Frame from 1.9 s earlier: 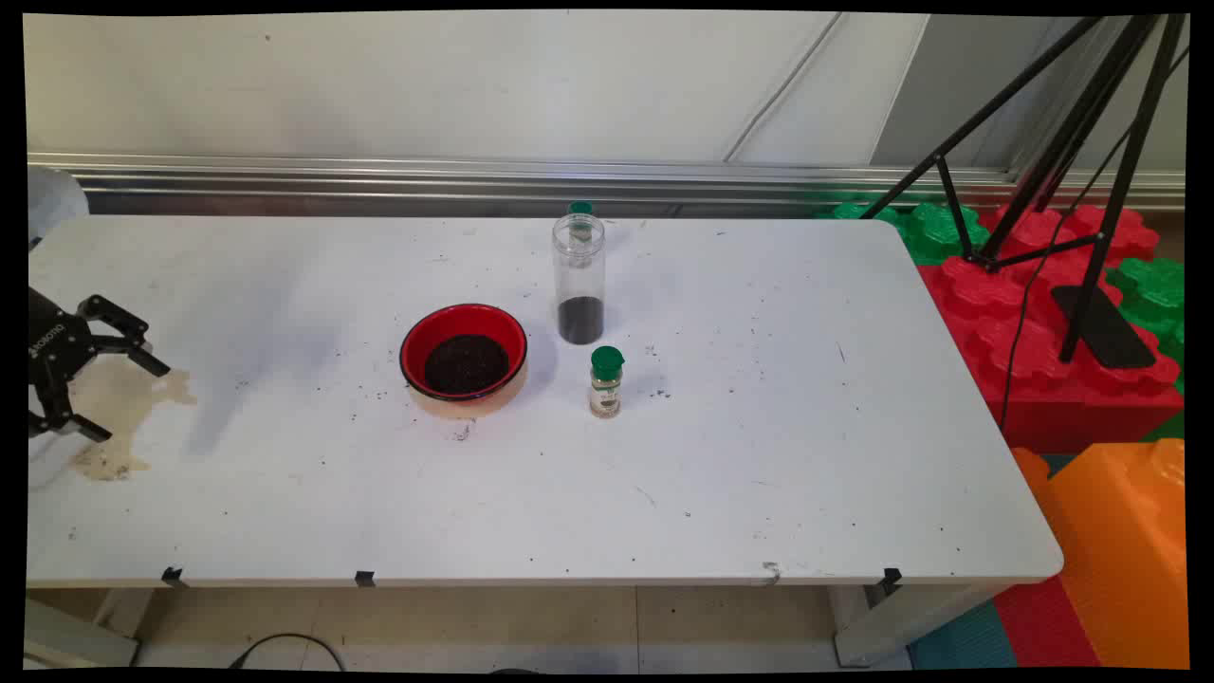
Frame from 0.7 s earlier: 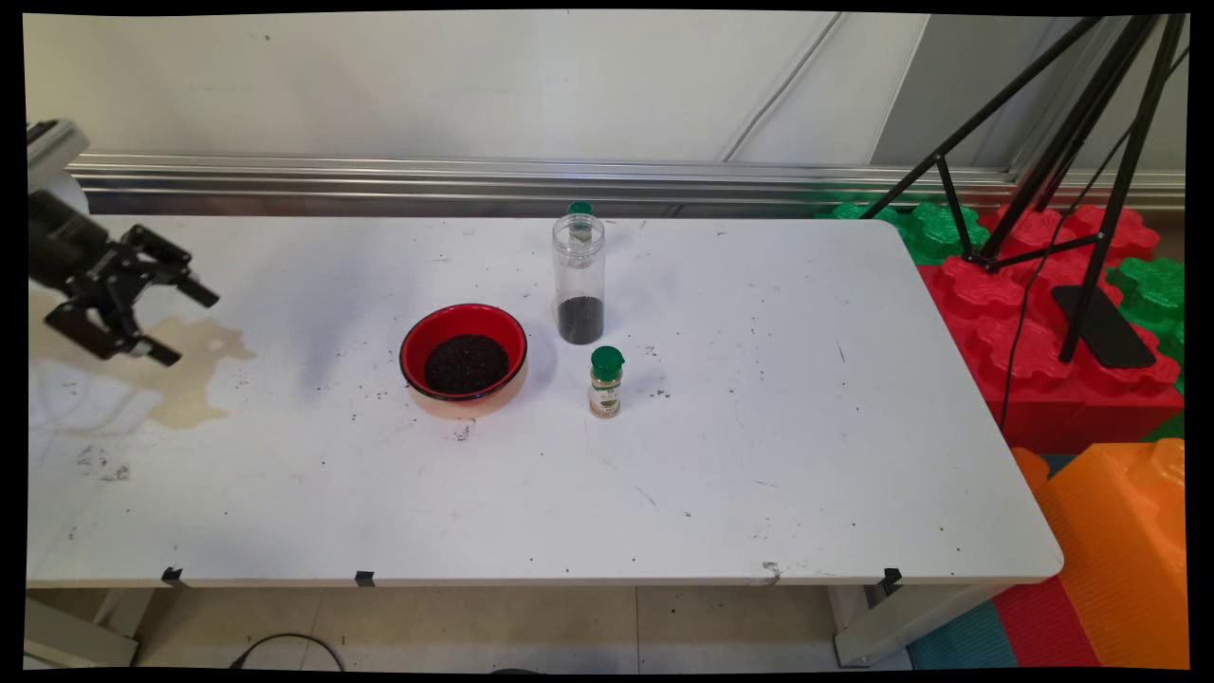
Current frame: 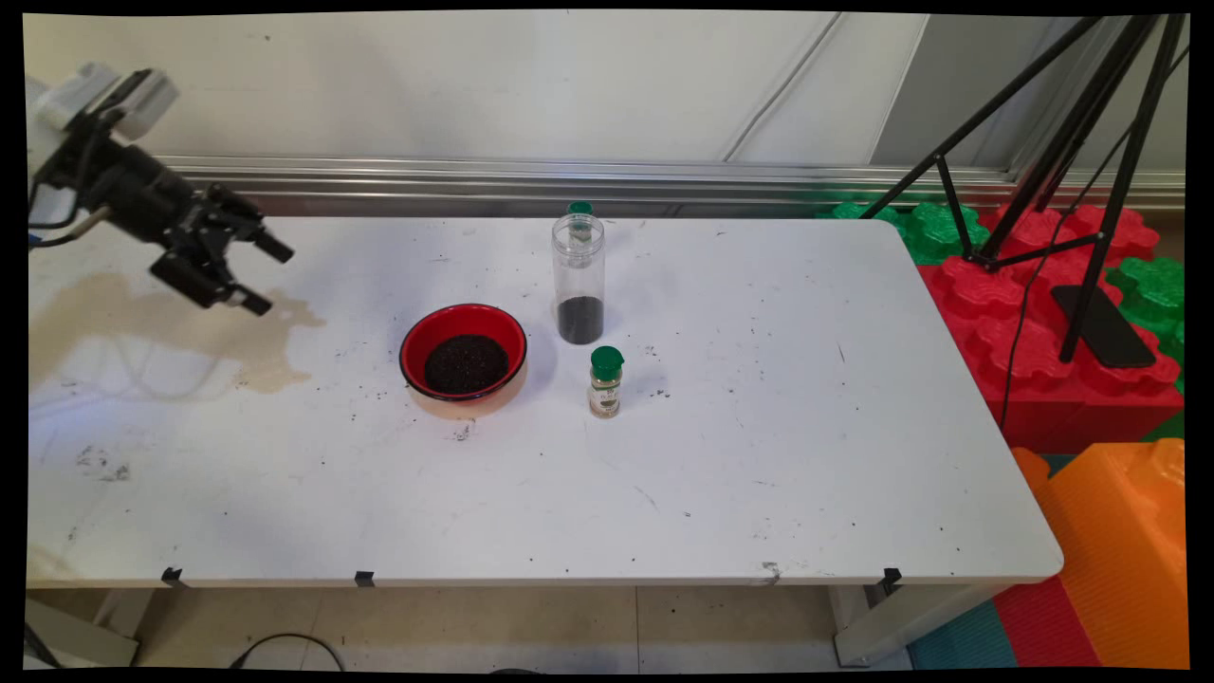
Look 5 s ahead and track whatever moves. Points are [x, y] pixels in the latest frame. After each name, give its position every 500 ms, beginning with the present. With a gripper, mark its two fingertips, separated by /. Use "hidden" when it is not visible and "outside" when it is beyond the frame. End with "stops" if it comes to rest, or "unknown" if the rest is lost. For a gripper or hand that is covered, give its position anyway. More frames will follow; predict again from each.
black two-finger gripper: [266, 309]/[290, 256] [326, 295]/[342, 244] [387, 284]/[396, 235] [436, 284]/[441, 236] [473, 288]/[475, 240] [509, 292]/[509, 244] [541, 294]/[538, 247] [562, 294]/[556, 248] [575, 298]/[568, 251] [583, 305]/[576, 258] [586, 308]/[581, 265]

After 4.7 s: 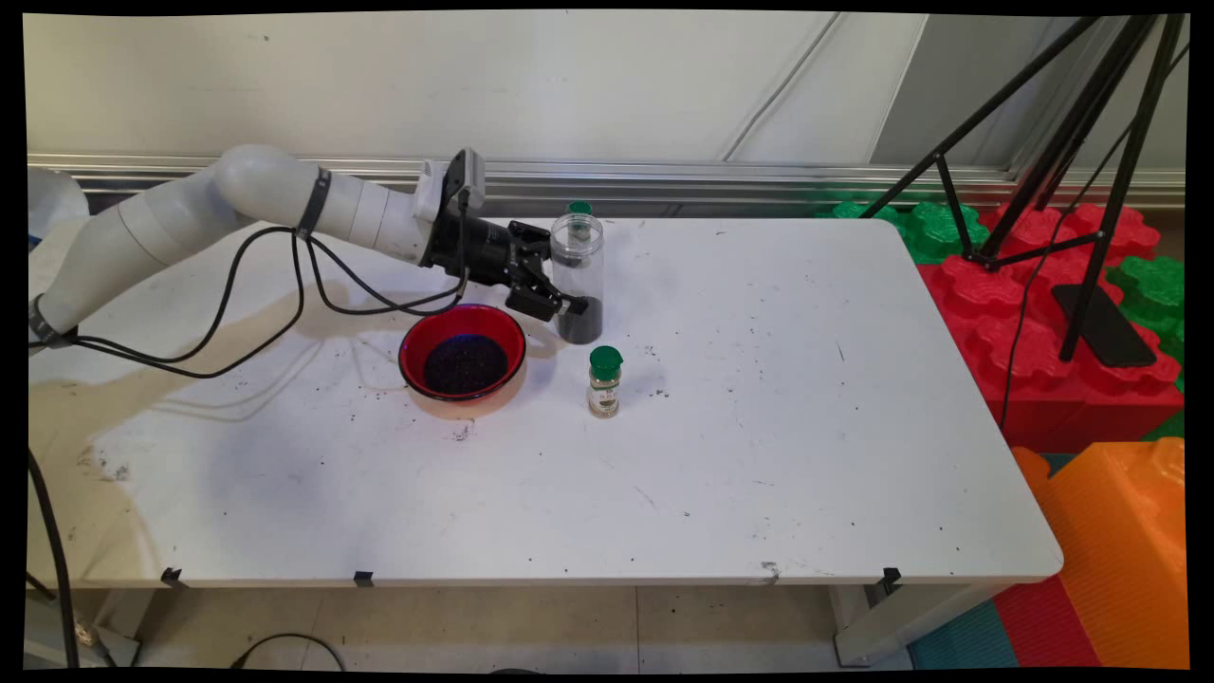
clear plastic jar: [579, 281] [579, 281] [579, 281] [574, 277] [567, 254] [542, 234] [517, 213] [491, 215] [465, 220] [456, 216] [447, 213]
black two-finger gripper: [584, 307]/[579, 260] [587, 308]/[582, 268] [590, 309]/[586, 275] [586, 306]/[582, 272] [579, 281]/[575, 249] [551, 264]/[548, 228] [523, 247]/[521, 208] [495, 248]/[495, 204] [467, 252]/[468, 203] [460, 248]/[465, 197] [453, 244]/[463, 192]

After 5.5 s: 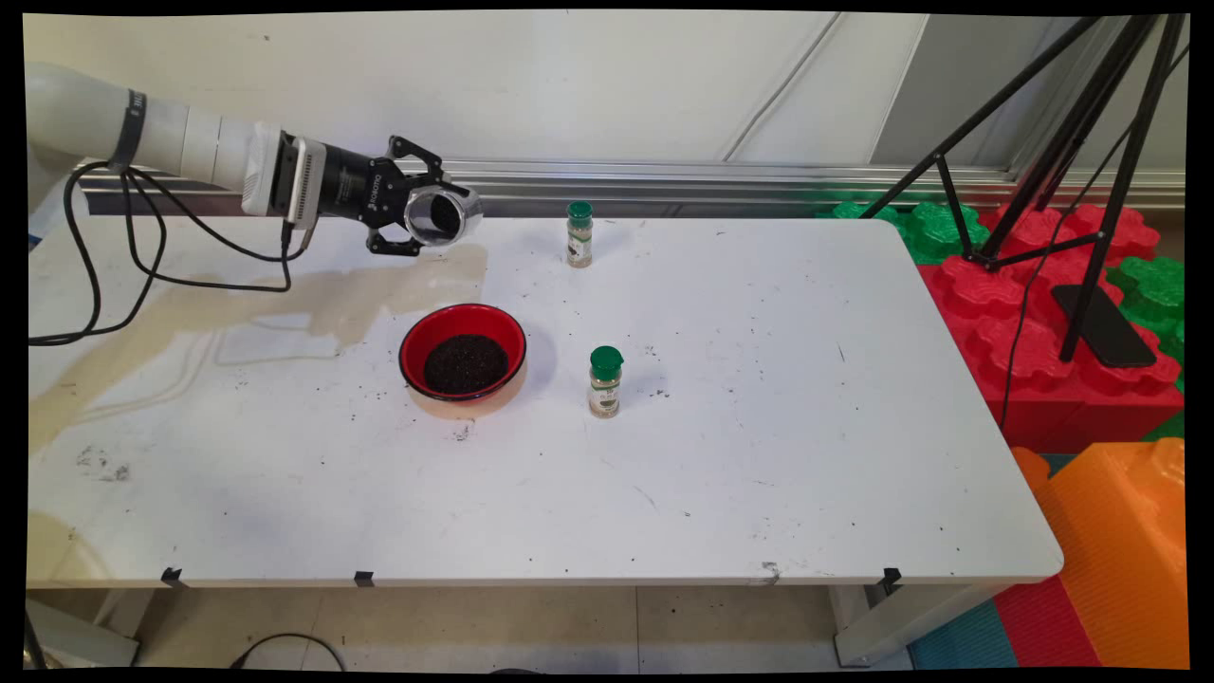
clear plastic jar: [442, 214] [448, 221] [454, 227] [462, 231] [469, 236] [474, 239] [478, 239] [482, 237] [486, 235] stops
black two-finger gripper: [448, 241]/[467, 192] [453, 240]/[472, 199] [458, 239]/[478, 206] [467, 240]/[487, 214] [474, 242]/[493, 222] [480, 242]/[499, 226] [484, 239]/[503, 228] [488, 235]/[508, 227] [492, 231]/[512, 226] stops

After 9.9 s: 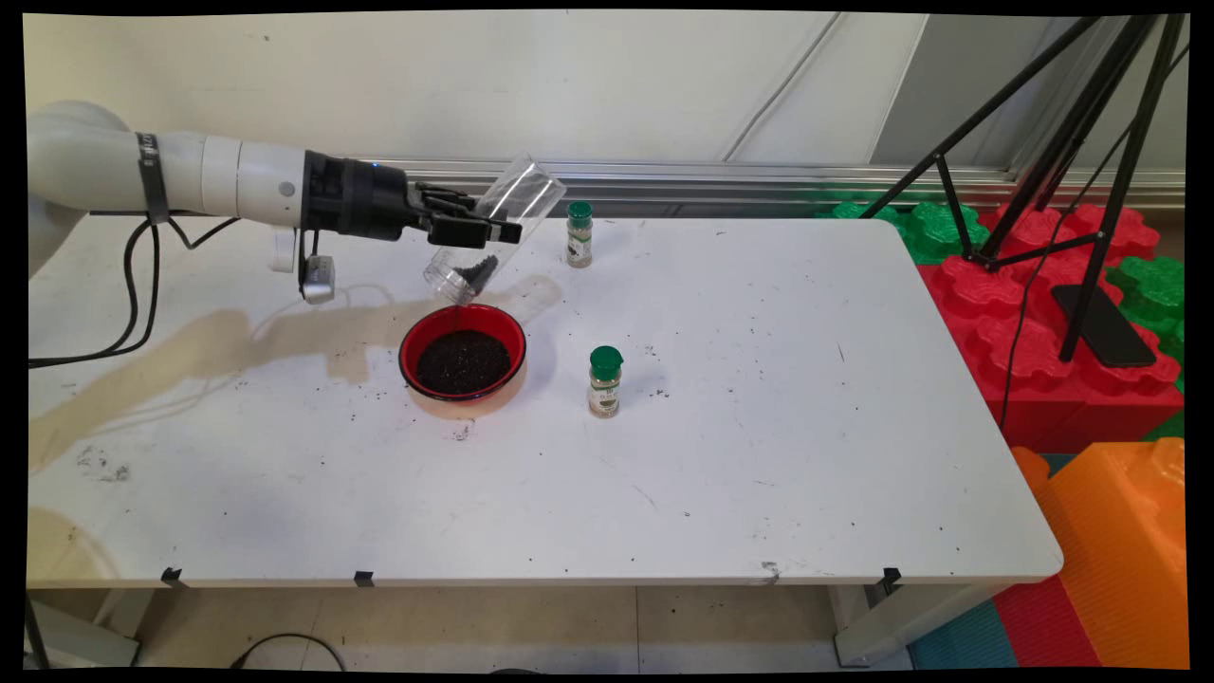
clear plastic jar: [495, 231] [495, 227] [494, 216] [491, 203] [486, 187] [482, 168] [477, 152] [474, 146] [472, 154] [468, 171] [463, 182]
black two-finger gripper: [499, 214]/[520, 233] [499, 208]/[520, 229] [498, 198]/[518, 221] [496, 186]/[515, 207] [492, 172]/[510, 188] [488, 152]/[505, 168] [485, 137]/[500, 152] [482, 131]/[497, 147] [479, 139]/[495, 156] [476, 157]/[491, 173] [470, 175]/[488, 180]

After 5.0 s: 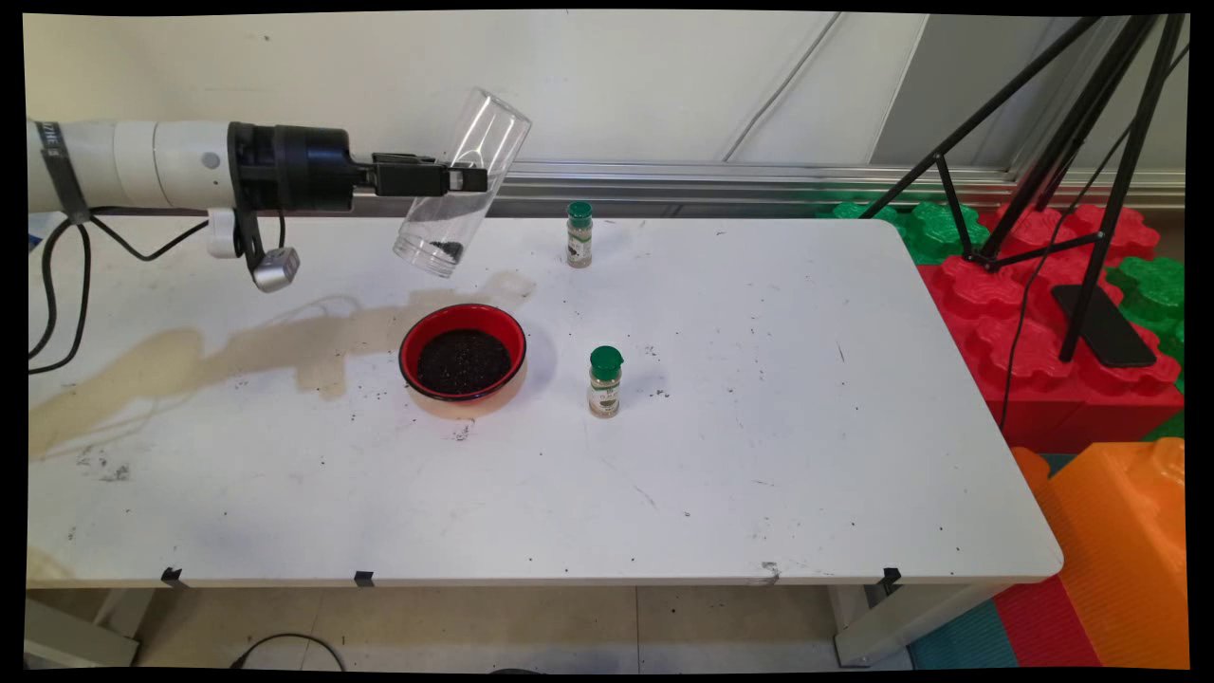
clear plastic jar: [463, 182] [457, 185] [452, 191] [451, 195] [452, 197] [457, 196] [467, 191] [481, 184] [502, 179] [523, 180] [550, 199]
black two-finger gripper: [470, 175]/[488, 180] [466, 180]/[483, 175] [461, 192]/[481, 170] [459, 205]/[482, 168] [460, 214]/[486, 166] [465, 220]/[491, 166] [476, 225]/[498, 168] [497, 227]/[502, 172] [518, 221]/[517, 174] [540, 217]/[538, 180] [563, 235]/[560, 197]

